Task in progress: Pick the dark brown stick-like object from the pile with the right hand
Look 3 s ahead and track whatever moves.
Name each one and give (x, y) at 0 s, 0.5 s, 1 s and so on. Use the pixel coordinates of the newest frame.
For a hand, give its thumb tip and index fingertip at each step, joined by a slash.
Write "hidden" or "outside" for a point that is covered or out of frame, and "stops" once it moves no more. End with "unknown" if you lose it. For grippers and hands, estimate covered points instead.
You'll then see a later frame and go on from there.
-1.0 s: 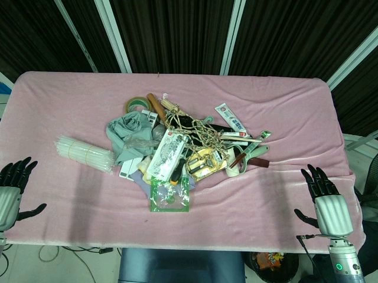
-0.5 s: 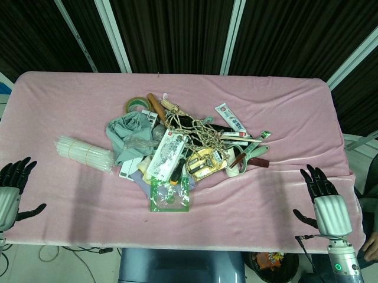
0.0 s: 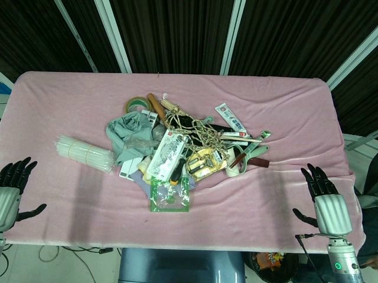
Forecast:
right hand: (293, 209)/(301, 168) (269, 195)/(275, 160) (239, 181)/(244, 157) (227, 175)/(232, 158) (234, 167)/(236, 159) (237, 164)/(236, 160) (238, 158)/(238, 155)

